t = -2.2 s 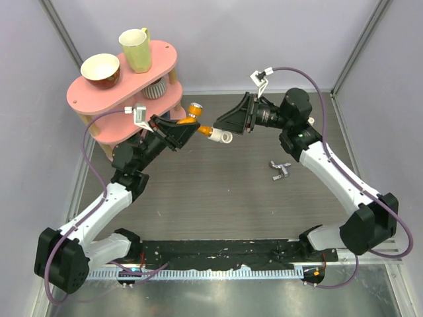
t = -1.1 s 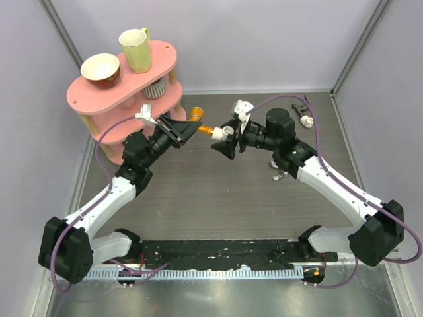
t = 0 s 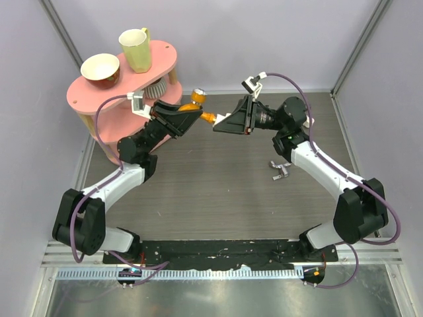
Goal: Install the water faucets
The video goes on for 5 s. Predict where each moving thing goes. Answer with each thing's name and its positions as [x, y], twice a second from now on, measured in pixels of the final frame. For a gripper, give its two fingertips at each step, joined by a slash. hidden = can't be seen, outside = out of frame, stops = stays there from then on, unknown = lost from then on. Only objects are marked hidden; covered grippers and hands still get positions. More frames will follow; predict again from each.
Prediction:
orange faucet with chrome cap: [197, 108] [196, 112] [197, 116] [198, 117] [199, 116] [198, 112] [192, 109] [195, 113] [189, 113] [189, 116] [190, 117]
white elbow pipe fitting: [225, 121] [223, 124] [223, 127] [223, 130] [223, 130] [220, 128] [219, 124] [223, 134] [214, 132] [212, 134] [212, 135]
robot's left gripper: [202, 107]/[202, 111] [201, 114]/[201, 114] [198, 116]/[199, 115] [199, 119]/[200, 116] [202, 119]/[202, 116] [204, 112]/[205, 112] [199, 107]/[199, 112] [198, 110]/[199, 114] [191, 113]/[193, 112] [190, 119]/[192, 117] [191, 120]/[193, 117]
robot's right gripper: [214, 127]/[212, 128] [216, 125]/[224, 117] [229, 130]/[244, 109] [214, 141]/[226, 118] [220, 131]/[226, 121] [215, 135]/[222, 124] [208, 136]/[208, 130] [212, 128]/[206, 125] [217, 119]/[223, 112] [210, 142]/[221, 117] [206, 148]/[216, 127]

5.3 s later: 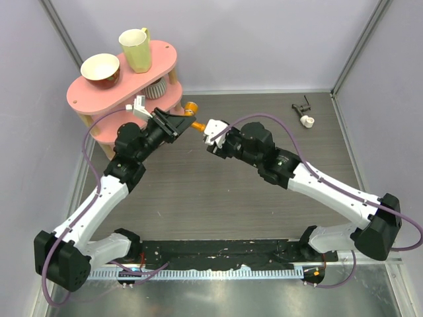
orange faucet with chrome cap: [190, 117] [188, 119] [190, 124] [190, 122] [187, 122] [187, 123] [190, 120] [193, 119] [194, 123] [197, 123] [194, 124]
white elbow pipe fitting: [212, 135] [211, 134] [215, 139] [214, 138] [210, 136] [209, 137] [210, 134] [212, 135] [211, 143] [213, 146] [210, 144]
robot's left gripper: [192, 119]/[194, 117] [194, 116]/[196, 120] [192, 122]/[193, 129] [193, 119]/[195, 122] [186, 123]/[188, 121] [186, 124]/[187, 121] [192, 122]/[193, 119] [197, 114]/[199, 113] [199, 121]/[199, 127] [200, 122]/[202, 124] [189, 123]/[191, 121]
robot's right gripper: [209, 142]/[215, 130] [205, 146]/[209, 136] [205, 144]/[201, 140] [213, 128]/[215, 117] [215, 144]/[228, 118] [202, 159]/[211, 134] [206, 140]/[212, 128] [210, 134]/[214, 124] [207, 146]/[204, 138] [213, 138]/[211, 123] [210, 143]/[220, 118]

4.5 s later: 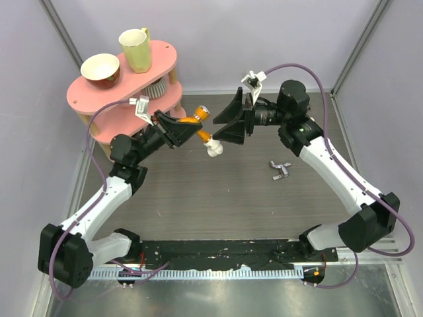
orange faucet with chrome cap: [198, 123] [193, 124] [191, 124] [190, 119] [191, 117] [192, 121] [191, 123] [189, 122] [188, 120] [191, 115] [195, 116]
white elbow pipe fitting: [213, 147] [210, 144] [208, 141] [208, 135] [209, 136] [213, 141] [213, 141] [211, 136] [211, 132] [214, 127] [216, 129]
robot's left gripper: [199, 121]/[200, 123] [189, 124]/[191, 122] [189, 124]/[191, 121] [190, 121]/[191, 119] [196, 116]/[198, 119] [194, 119]/[196, 125] [192, 123]/[195, 125] [189, 124]/[191, 121] [189, 123]/[191, 120] [192, 120]/[194, 117] [197, 113]/[200, 114]
robot's right gripper: [213, 137]/[213, 121] [208, 146]/[218, 120] [199, 160]/[207, 133] [207, 145]/[213, 132] [207, 147]/[212, 135] [210, 143]/[207, 137] [219, 120]/[227, 107] [203, 154]/[214, 130] [206, 148]/[216, 129] [215, 134]/[216, 133] [221, 128]/[222, 127]

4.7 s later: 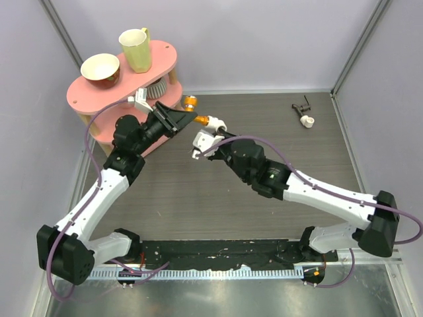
orange faucet with chrome cap: [192, 112] [196, 121] [197, 141] [199, 136] [198, 124] [200, 120] [198, 118] [191, 122] [189, 123] [193, 120] [195, 120]
white elbow pipe fitting: [215, 125] [216, 133] [213, 151] [215, 149] [217, 138] [220, 135] [220, 133] [218, 128] [215, 130] [220, 129] [222, 128]
robot's left gripper: [195, 116]/[197, 113] [198, 124]/[200, 129] [199, 145]/[200, 152] [200, 141]/[202, 145] [198, 127]/[200, 126] [201, 123]/[202, 122] [200, 120]/[201, 122] [194, 124]/[196, 127] [191, 127]/[193, 125] [196, 126]/[198, 124] [199, 124]/[201, 123]
robot's right gripper: [217, 131]/[218, 129] [221, 136]/[222, 135] [219, 151]/[219, 150] [222, 136]/[231, 119] [211, 153]/[221, 127] [210, 150]/[218, 132] [207, 146]/[210, 138] [203, 140]/[204, 137] [219, 137]/[229, 121] [220, 140]/[229, 120] [217, 138]/[221, 127]

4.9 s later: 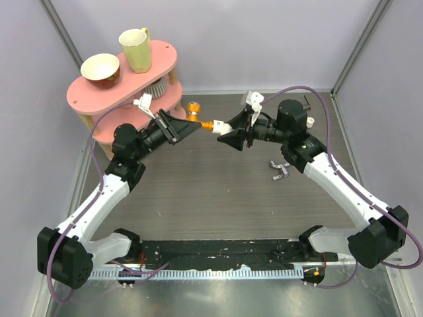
orange faucet with chrome cap: [196, 119] [186, 125] [193, 138] [192, 125] [194, 120] [196, 117] [198, 116] [196, 115] [194, 115] [195, 122] [194, 134]
white elbow pipe fitting: [223, 128] [214, 129] [219, 140] [218, 126] [222, 119] [224, 117] [225, 116] [221, 113] [217, 113] [220, 120] [223, 130]
robot's left gripper: [200, 125]/[201, 123] [190, 128]/[193, 134] [194, 143]/[197, 149] [195, 131]/[197, 131] [199, 129]/[201, 127] [201, 127]/[203, 126] [205, 127]/[206, 126] [208, 129]/[208, 128] [200, 126]/[201, 125] [201, 136]/[201, 138] [201, 149]/[199, 153]
robot's right gripper: [218, 138]/[222, 126] [213, 134]/[213, 130] [219, 117]/[223, 113] [226, 138]/[235, 117] [217, 144]/[230, 122] [220, 133]/[235, 112] [221, 128]/[234, 109] [226, 123]/[228, 120] [222, 142]/[233, 121] [225, 141]/[231, 121] [220, 136]/[219, 129]

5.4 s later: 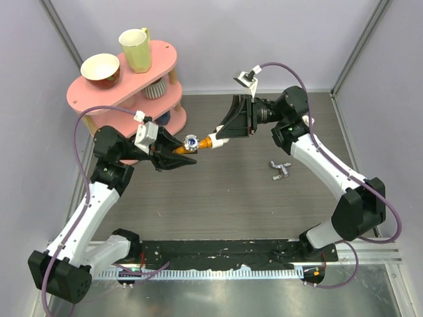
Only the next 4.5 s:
orange faucet with chrome cap: [192, 145] [193, 141] [192, 124] [194, 116] [199, 117] [198, 123] [193, 131] [202, 138] [205, 132] [205, 124]
white elbow pipe fitting: [219, 137] [220, 137] [219, 121] [223, 116] [227, 120] [226, 123] [221, 125] [224, 146] [225, 148] [228, 139]
robot's left gripper: [197, 153]/[196, 160] [197, 152]/[197, 159] [199, 132]/[199, 135] [201, 128]/[201, 128] [207, 133]/[206, 133] [205, 135]/[205, 138] [205, 145]/[205, 151] [202, 144]/[204, 149] [204, 137]/[206, 139] [207, 128]/[207, 129]
robot's right gripper: [217, 135]/[214, 132] [227, 121]/[224, 112] [236, 129]/[245, 106] [225, 131]/[233, 105] [218, 131]/[224, 110] [215, 136]/[219, 118] [208, 141]/[208, 134] [219, 128]/[221, 120] [235, 130]/[242, 113] [226, 149]/[233, 129]

